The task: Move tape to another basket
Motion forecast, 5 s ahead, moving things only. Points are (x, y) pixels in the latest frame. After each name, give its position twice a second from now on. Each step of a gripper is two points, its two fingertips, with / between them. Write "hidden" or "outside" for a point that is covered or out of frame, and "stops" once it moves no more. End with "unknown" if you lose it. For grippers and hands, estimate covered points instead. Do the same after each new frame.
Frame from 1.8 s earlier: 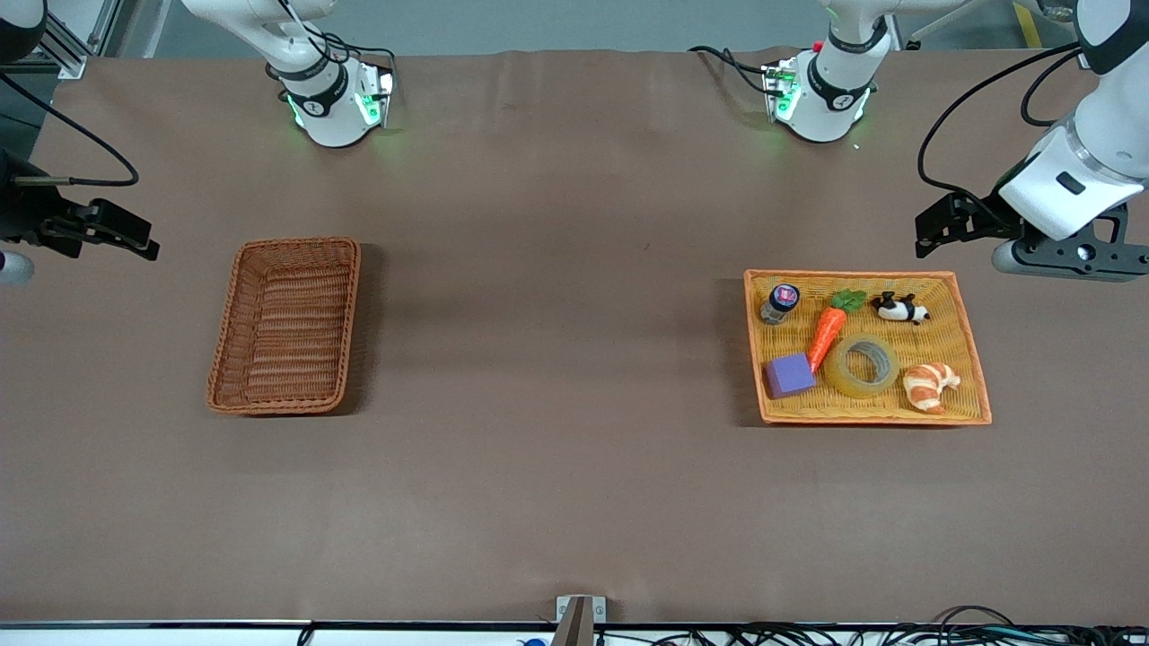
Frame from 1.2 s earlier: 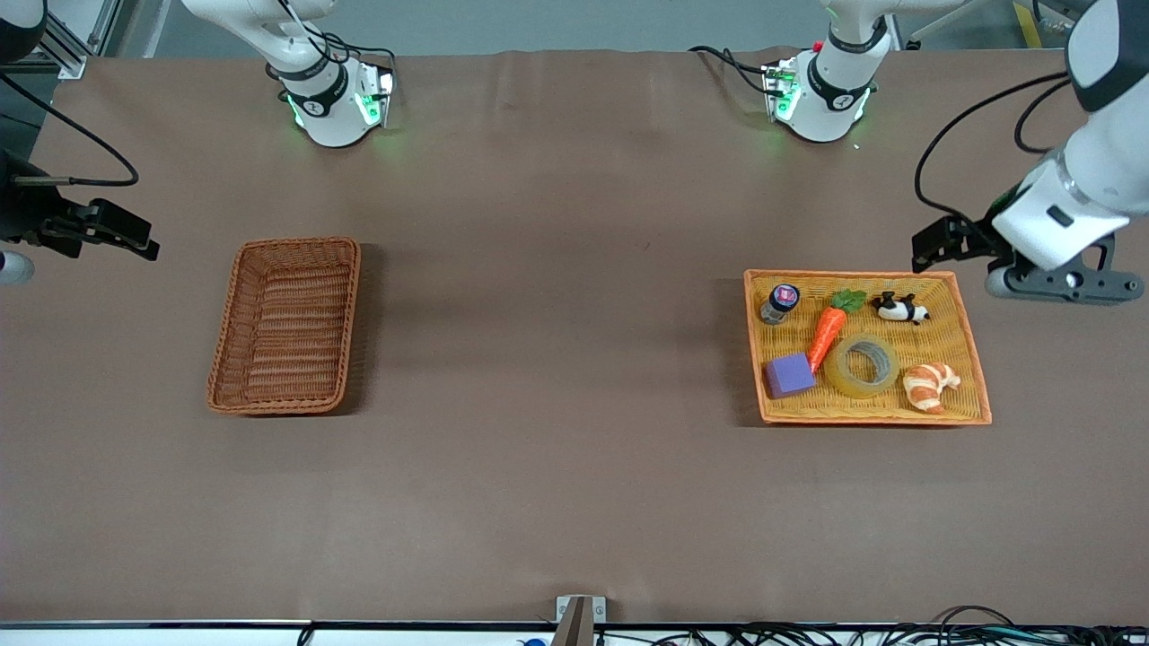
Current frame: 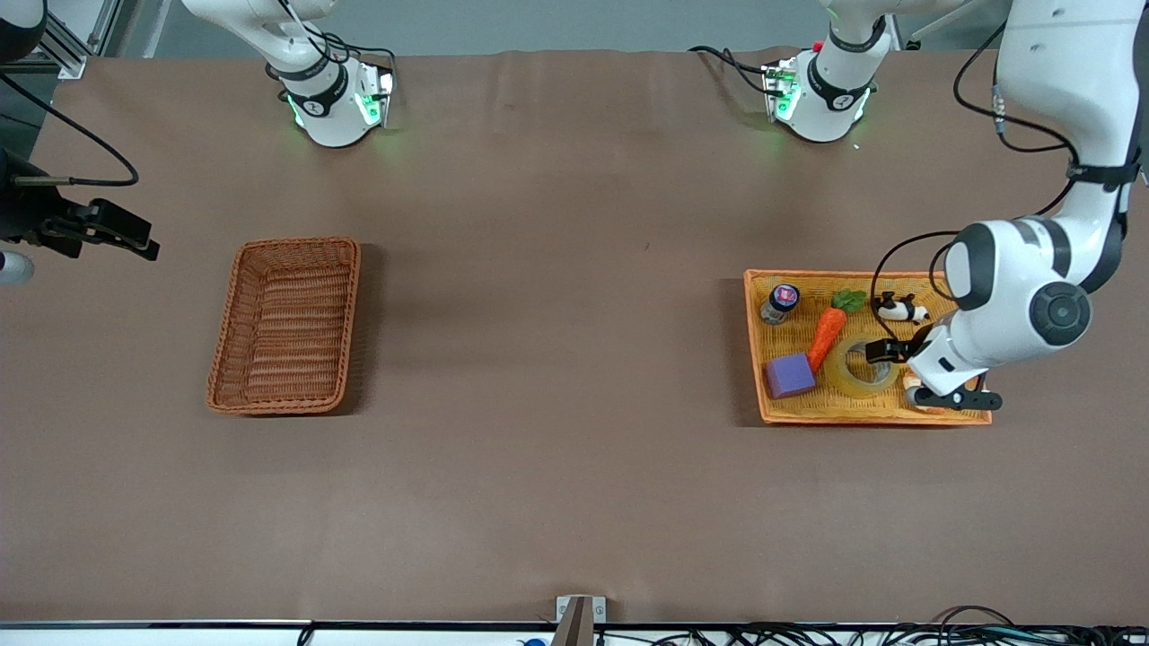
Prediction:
yellow tape roll: (862, 366) (862, 366) (863, 363) (817, 342) (718, 317) (574, 294) (484, 295) (484, 320) (492, 330) stops
robot's left gripper: (871, 358)/(920, 361) (862, 360)/(904, 362) (879, 361)/(890, 362) (867, 350)/(880, 351) (738, 321)/(750, 322) (591, 296)/(604, 296) (497, 303)/(509, 305) (496, 318)/(510, 319) (479, 328)/(517, 332) (549, 295)/(604, 301) (670, 276)/(732, 288)
robot's right gripper: (82, 251)/(154, 253) (84, 251)/(155, 253) (83, 250)/(154, 254) (83, 250)/(154, 254) (83, 250)/(154, 254) (83, 250)/(154, 254) (83, 250)/(154, 254) (84, 250)/(154, 254) (97, 254)/(165, 256) (236, 297)/(300, 289) (395, 326)/(449, 316)

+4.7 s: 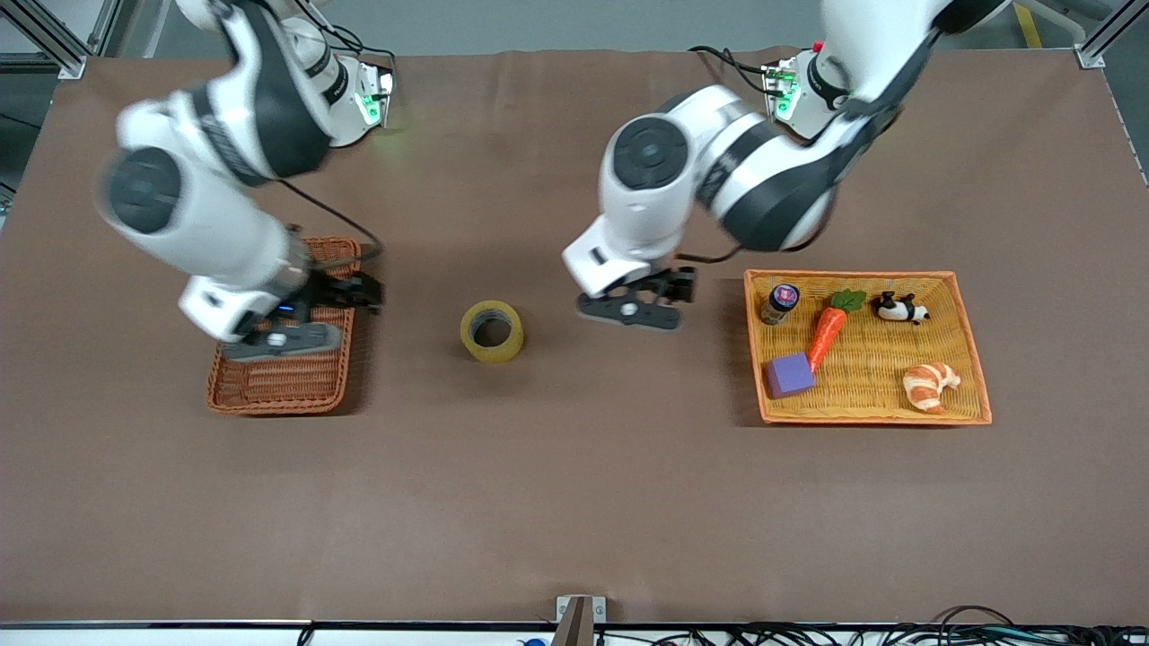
yellow tape roll: (492, 330) (492, 330) (492, 330) (492, 330) (491, 329) (489, 326) (459, 329) (345, 339) (269, 325) (290, 311) (296, 312)
robot's left gripper: (604, 291)/(663, 301) (718, 266)/(784, 270) (878, 251)/(948, 251) (927, 223)/(998, 226) (913, 251)/(981, 253) (917, 264)/(985, 265) (925, 273)/(996, 275) stops
robot's right gripper: (310, 317)/(371, 308) (432, 332)/(483, 321) (446, 341)/(493, 330) (451, 331)/(497, 318) (453, 334)/(496, 320) (465, 334)/(482, 329) (444, 338)/(455, 336) (301, 348)/(314, 347) (235, 336)/(247, 334) (259, 321)/(271, 319) (265, 321)/(277, 319)

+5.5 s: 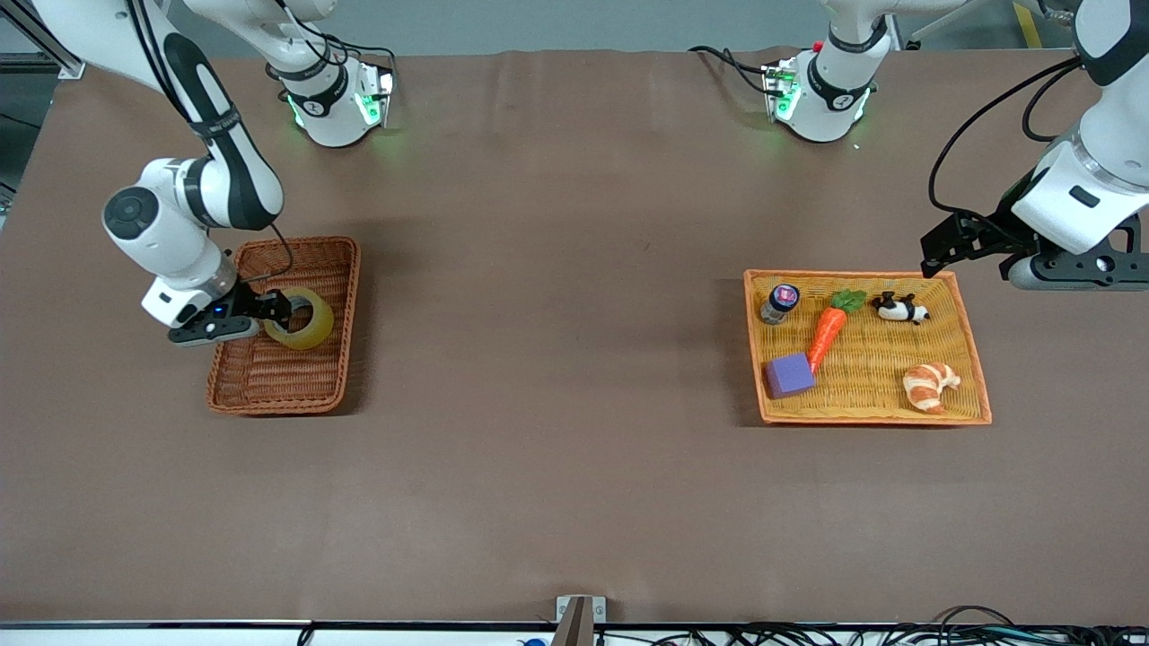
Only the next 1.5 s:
robot's right gripper: (239, 333)/(281, 325) (163, 326)/(222, 321) (87, 281)/(160, 283) (44, 227)/(123, 231)

